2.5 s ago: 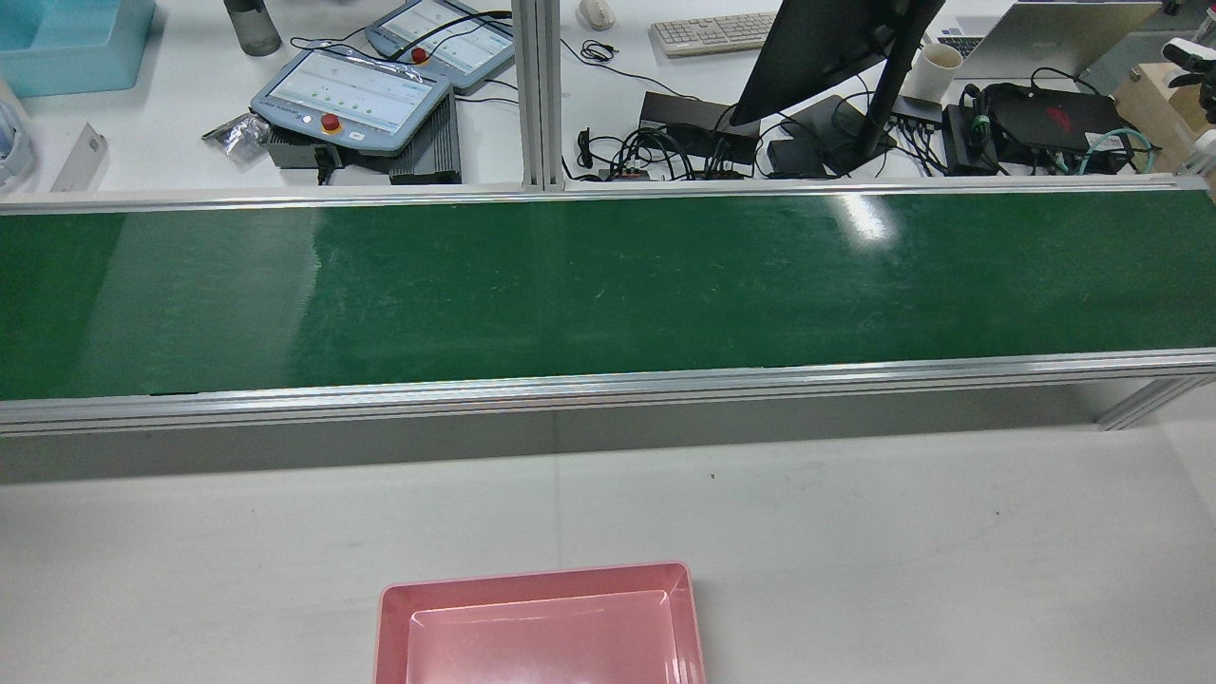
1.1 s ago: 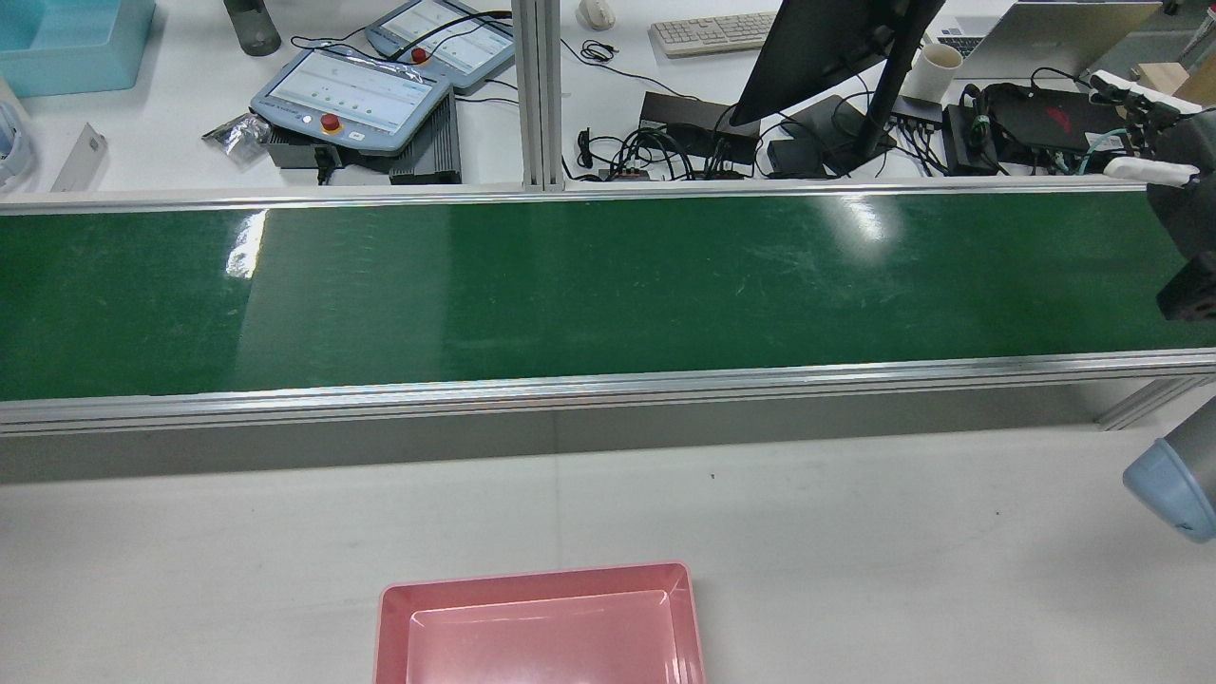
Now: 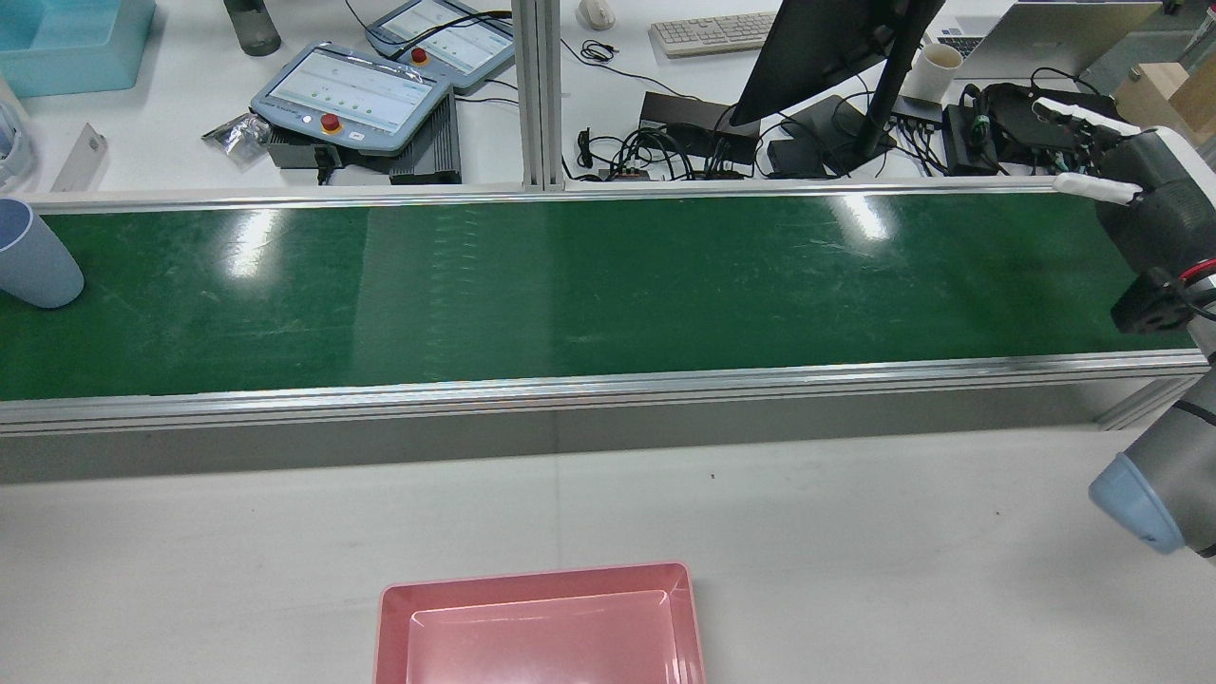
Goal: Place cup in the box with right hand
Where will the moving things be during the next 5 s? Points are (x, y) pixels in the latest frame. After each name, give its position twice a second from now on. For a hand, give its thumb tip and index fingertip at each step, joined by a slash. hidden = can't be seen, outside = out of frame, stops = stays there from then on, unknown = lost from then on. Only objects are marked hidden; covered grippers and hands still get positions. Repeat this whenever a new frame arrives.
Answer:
light blue plastic cup: (25, 253) (89, 250) (143, 248) (184, 246) (237, 245) (301, 243) (346, 241) (422, 240) (473, 238) (532, 235) (591, 234)
right robot hand: (1056, 182)/(1036, 101) (1043, 187)/(1027, 110) (1034, 191)/(1020, 117) (1032, 196)/(1016, 120) (1039, 203)/(1013, 122) (1039, 207)/(1007, 125) stops

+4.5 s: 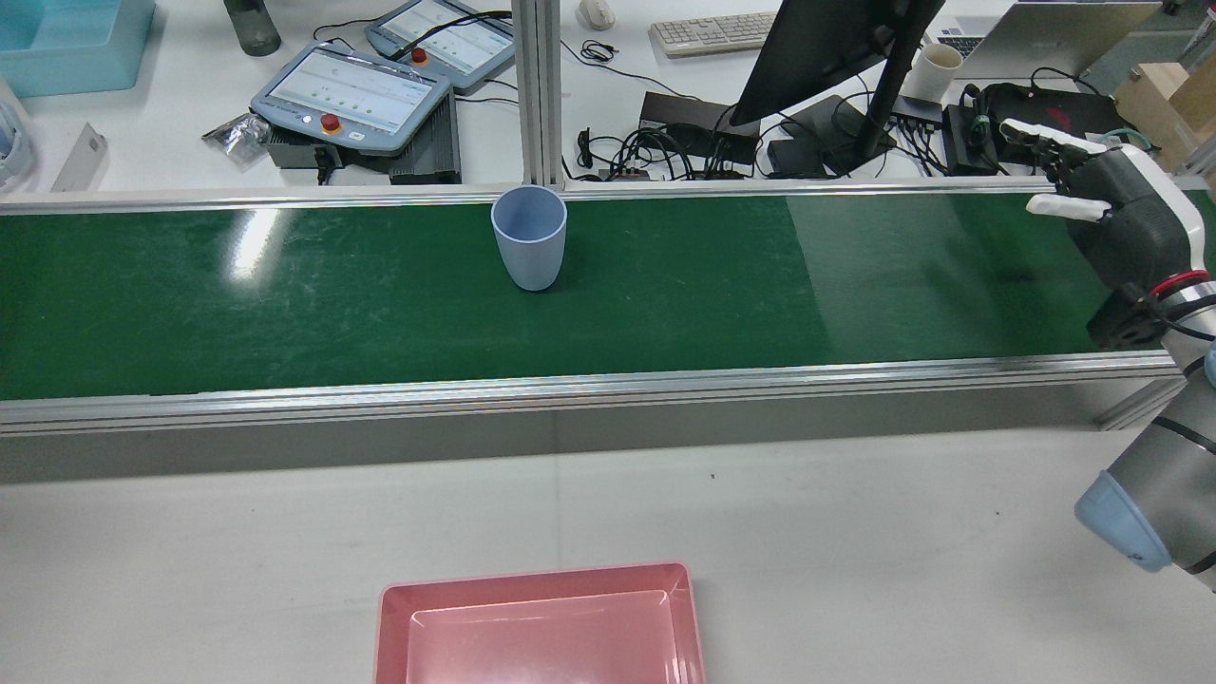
light blue plastic cup: (530, 236) (589, 234) (632, 233) (675, 232) (754, 229) (807, 228) (850, 228) (904, 227) (944, 225) (975, 224) (990, 214)
right robot hand: (1030, 205)/(1001, 124) (1031, 207)/(999, 124) (1025, 210)/(996, 130) (1020, 212)/(992, 136) (1011, 214)/(984, 138) (999, 225)/(971, 146) (979, 224)/(959, 154) (966, 233)/(944, 162) (955, 236)/(936, 168) (944, 236)/(932, 172) (950, 217)/(942, 166)

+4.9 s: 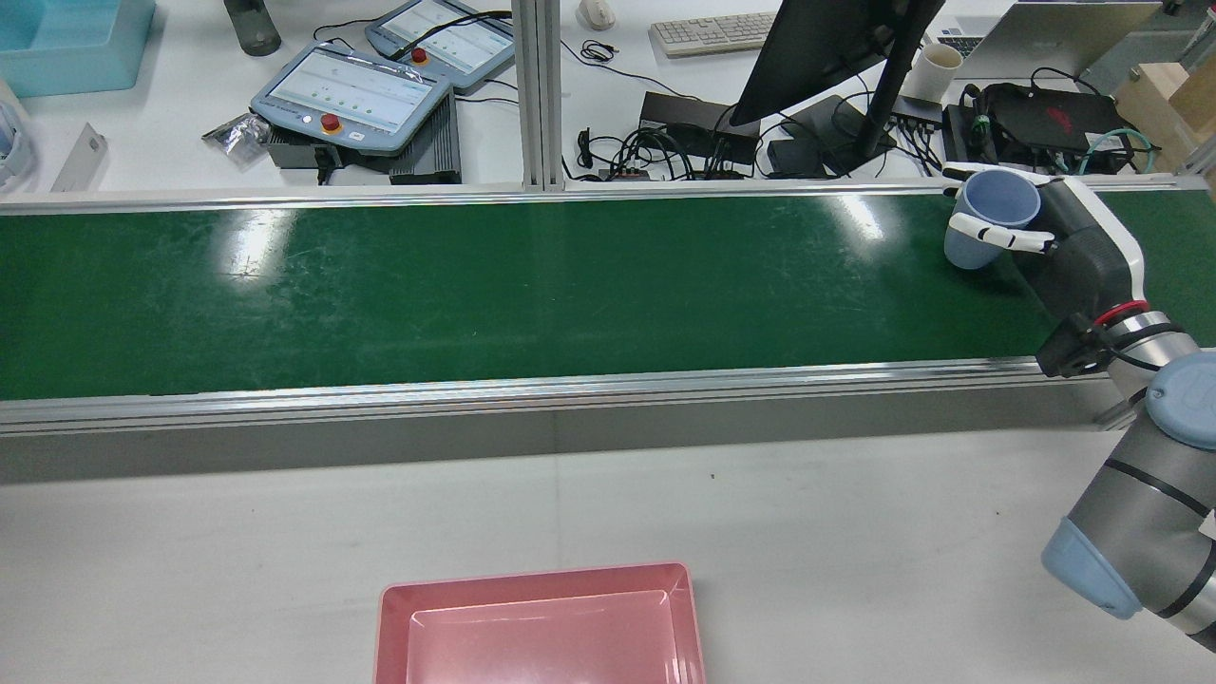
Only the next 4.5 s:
light blue plastic cup: (992, 217) (964, 205) (805, 314) (684, 402) (638, 540) (612, 613) (604, 629) hidden (593, 682) (589, 682)
right robot hand: (952, 220)/(944, 167) (924, 203)/(912, 166) (772, 343)/(744, 293) (656, 454)/(614, 395) (621, 600)/(569, 540) (586, 675)/(524, 596) (615, 682)/(506, 573) (622, 670)/(507, 555) (609, 535)/(562, 421) (712, 325)/(676, 279)

